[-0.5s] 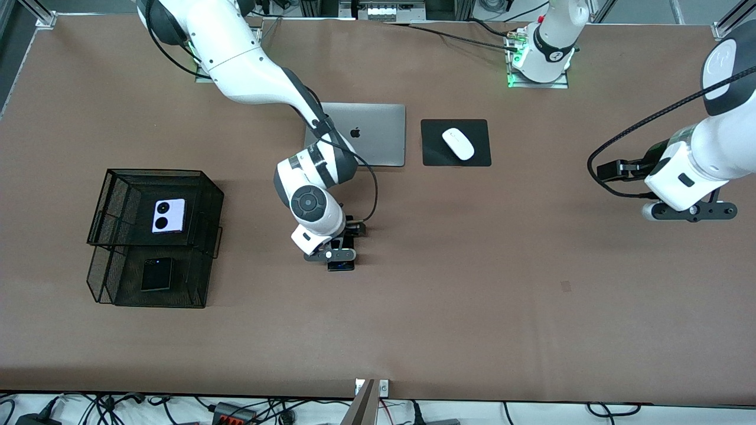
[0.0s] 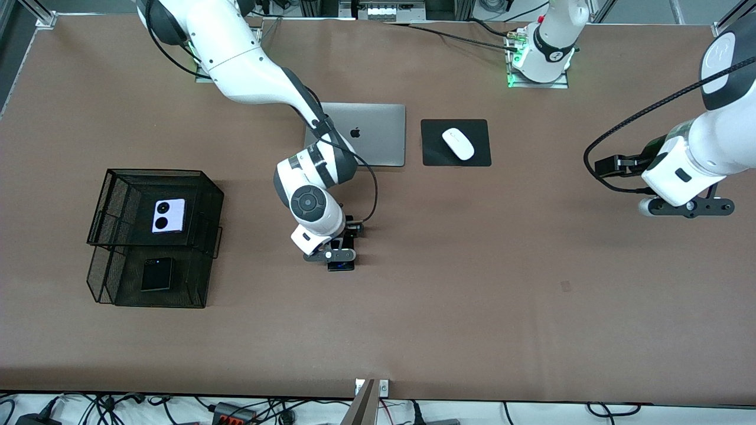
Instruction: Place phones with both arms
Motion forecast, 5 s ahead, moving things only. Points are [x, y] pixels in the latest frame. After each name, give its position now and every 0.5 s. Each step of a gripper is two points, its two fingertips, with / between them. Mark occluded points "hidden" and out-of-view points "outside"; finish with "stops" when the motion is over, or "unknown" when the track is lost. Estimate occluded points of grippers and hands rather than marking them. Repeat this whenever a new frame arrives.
black phone: [341, 243] [317, 249] [292, 255] [263, 258] [206, 249] [159, 232] [138, 223] [128, 218] [129, 216] [130, 212] [132, 210]
robot's left gripper: [597, 175]/[642, 174] [595, 179]/[640, 180] [601, 183]/[646, 181] [601, 183]/[646, 181] [601, 183]/[645, 181] [603, 182]/[648, 180] [631, 186]/[675, 181] [626, 188]/[669, 181] [631, 192]/[674, 187] stops
robot's right gripper: [327, 235]/[354, 235] [327, 240]/[352, 239] [304, 247]/[331, 247] [246, 249]/[275, 250] [195, 245]/[224, 246] [151, 222]/[179, 223] [118, 208]/[145, 209] [119, 206]/[145, 207] [122, 204]/[147, 206] [120, 198]/[145, 200] [123, 195]/[147, 197]

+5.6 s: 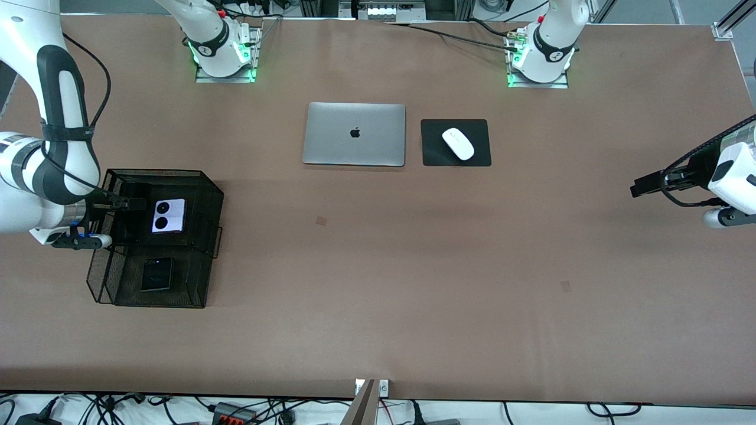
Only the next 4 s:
robot's right gripper: [123, 202]/[147, 203] [95, 216]/[128, 216] [77, 216]/[117, 215] [73, 221]/[115, 219] [42, 214]/[88, 215] [37, 195]/[85, 198] [51, 179]/[97, 181] [54, 168]/[100, 169] [54, 161]/[100, 163]

